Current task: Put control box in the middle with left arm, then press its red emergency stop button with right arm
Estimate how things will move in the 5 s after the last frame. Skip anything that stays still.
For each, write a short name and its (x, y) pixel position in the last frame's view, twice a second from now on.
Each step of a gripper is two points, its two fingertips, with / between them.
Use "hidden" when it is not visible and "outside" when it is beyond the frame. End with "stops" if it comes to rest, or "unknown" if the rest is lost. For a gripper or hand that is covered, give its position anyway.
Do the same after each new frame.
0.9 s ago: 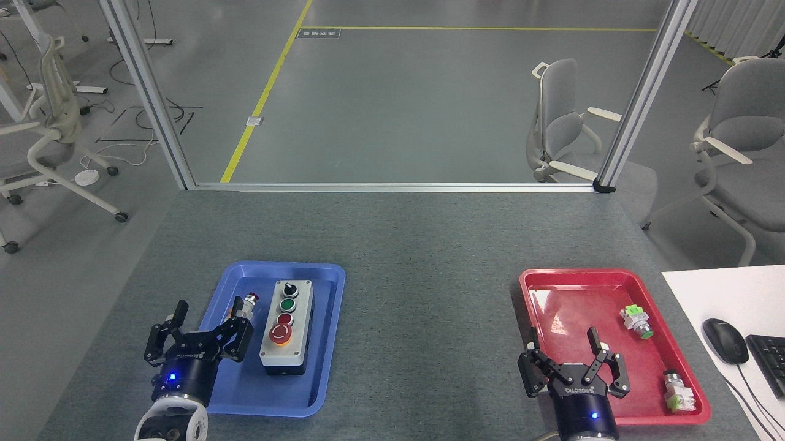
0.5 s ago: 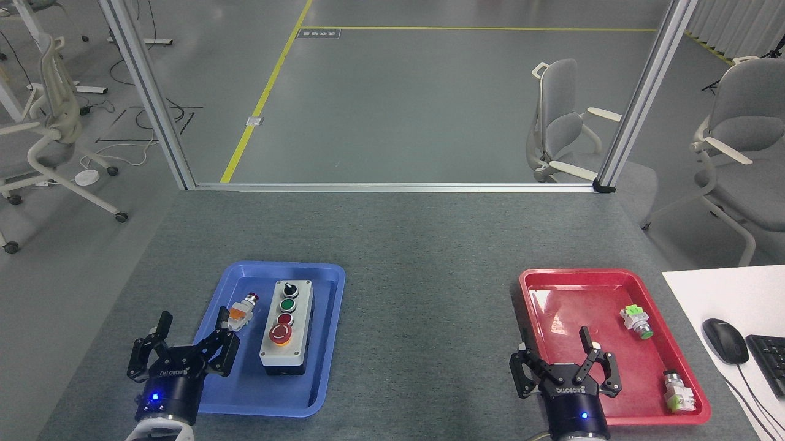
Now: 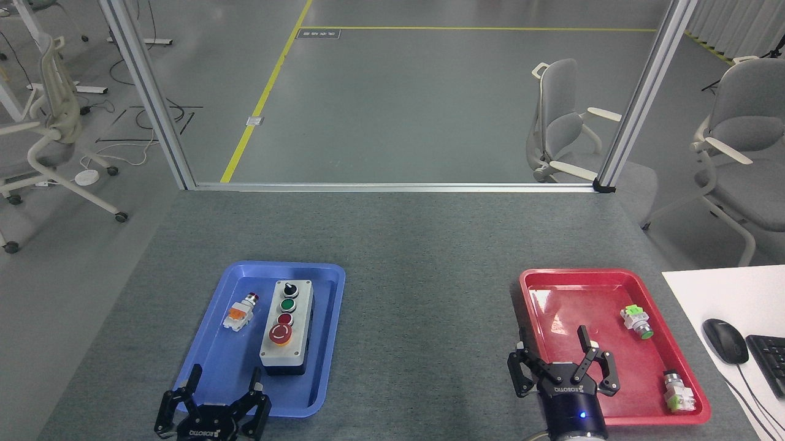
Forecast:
grey control box with buttons: (287, 326) (287, 326) (287, 324) (284, 316) (286, 293) (336, 280) (420, 311) (437, 330) (434, 336) (428, 338) (424, 339)
robot's left gripper: (197, 364)/(252, 365) (251, 376)/(302, 377) (254, 352)/(303, 352) (259, 335)/(300, 333) (279, 307)/(279, 307) (330, 284)/(330, 284) (421, 323)/(421, 323) (424, 336)/(430, 340) (404, 332)/(445, 356) (353, 329)/(395, 353) (203, 318)/(252, 328)
robot's right gripper: (576, 325)/(523, 326) (575, 326)/(522, 328) (576, 330)/(523, 332) (579, 329)/(524, 329) (577, 333)/(522, 332) (583, 334)/(528, 332) (591, 338)/(536, 336) (590, 345)/(535, 343) (579, 347)/(525, 345) (563, 347)/(512, 346) (517, 334)/(485, 335)

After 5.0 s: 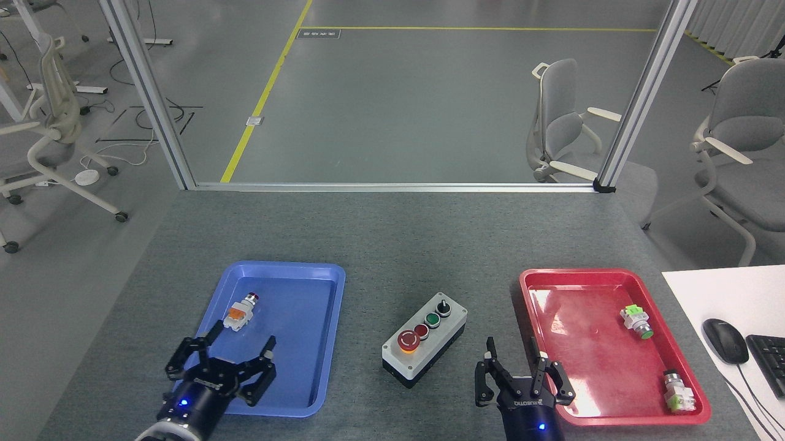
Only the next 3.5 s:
robot's left gripper: (217, 321)/(266, 333) (128, 302)/(178, 291) (140, 295)/(189, 282) (143, 297)/(192, 285) (194, 317)/(241, 308) (198, 322)/(244, 313) stops
robot's right gripper: (523, 336)/(491, 336) (453, 327)/(451, 327) (418, 327)/(418, 327) (409, 329)/(409, 329) (408, 337)/(408, 337) (416, 343)/(416, 343) (466, 323)/(436, 327) (555, 318)/(502, 319)

